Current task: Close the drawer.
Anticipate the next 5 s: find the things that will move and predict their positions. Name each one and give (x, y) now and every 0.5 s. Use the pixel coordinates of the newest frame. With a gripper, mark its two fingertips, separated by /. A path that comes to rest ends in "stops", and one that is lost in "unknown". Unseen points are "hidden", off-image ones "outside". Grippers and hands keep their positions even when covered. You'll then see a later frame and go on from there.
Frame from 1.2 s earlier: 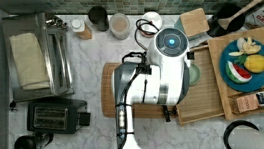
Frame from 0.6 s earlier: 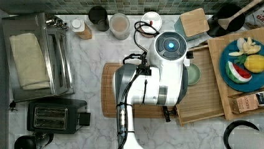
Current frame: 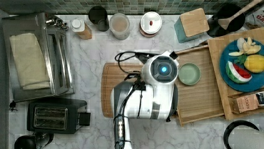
wooden drawer with black handle: (196, 84) (196, 84) (196, 84) (196, 84) (198, 84) (201, 83) (208, 81) (226, 77) (238, 74) stops
small green bowl: (189, 74) (189, 74) (189, 74) (189, 74) (191, 74) (194, 73) (201, 71) hidden hidden hidden hidden
gripper: (149, 76)/(146, 76) (148, 84)/(144, 85) (146, 82)/(143, 83) (149, 91)/(146, 93) (158, 94)/(155, 95) (160, 91)/(157, 92) (169, 90)/(166, 91) (187, 84)/(184, 85) (202, 84)/(199, 85) (201, 83)/(198, 83) (201, 83)/(198, 84)

